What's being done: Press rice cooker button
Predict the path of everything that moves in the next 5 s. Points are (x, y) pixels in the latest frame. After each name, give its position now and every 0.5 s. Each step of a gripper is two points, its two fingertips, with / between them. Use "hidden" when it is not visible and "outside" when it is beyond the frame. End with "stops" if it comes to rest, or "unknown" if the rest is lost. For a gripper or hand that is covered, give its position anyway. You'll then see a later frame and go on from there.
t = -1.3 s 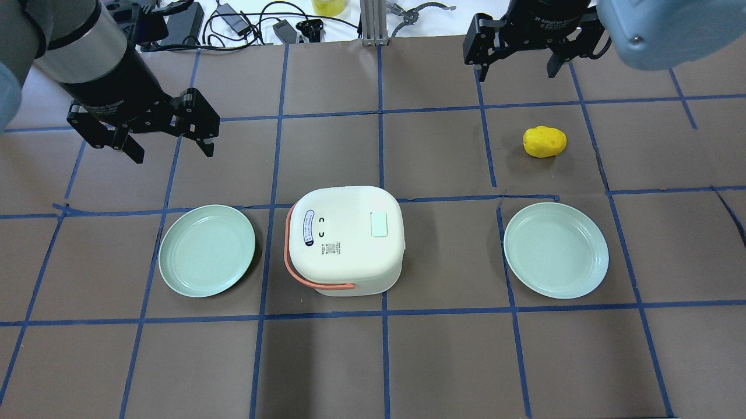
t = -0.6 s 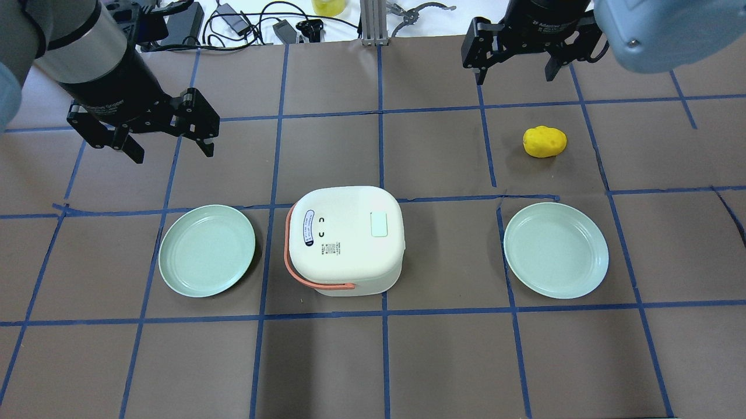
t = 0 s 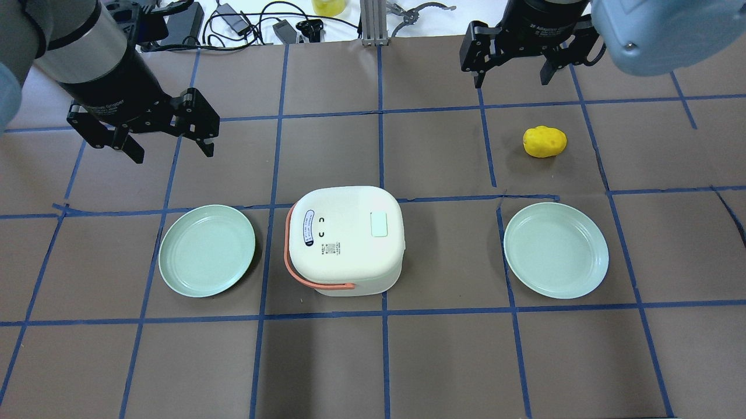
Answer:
white rice cooker lid: (346, 234) (346, 234) (346, 234) (346, 234) (346, 234) (346, 234) (346, 234) (347, 234) (347, 233) (344, 229) (323, 221)
robot's right gripper: (479, 82)/(542, 79) (468, 106)/(497, 105) (431, 166)/(431, 166) (397, 213)/(397, 213) (382, 218)/(383, 218) (383, 218)/(384, 218) (384, 219)/(384, 219) (384, 219)/(385, 219) (384, 220)/(384, 220) (389, 206)/(390, 206) (402, 154)/(439, 153)

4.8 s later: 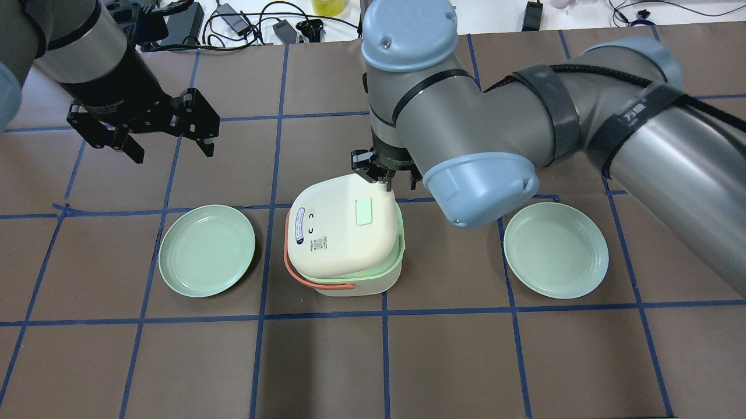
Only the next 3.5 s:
white rice cooker lid: (343, 226) (299, 215) (281, 211) stops
robot's right gripper: (393, 185)/(410, 184) (419, 120)/(478, 118) (467, 77)/(530, 75) (497, 56)/(562, 54) (510, 53)/(576, 50) (509, 60)/(575, 57) stops

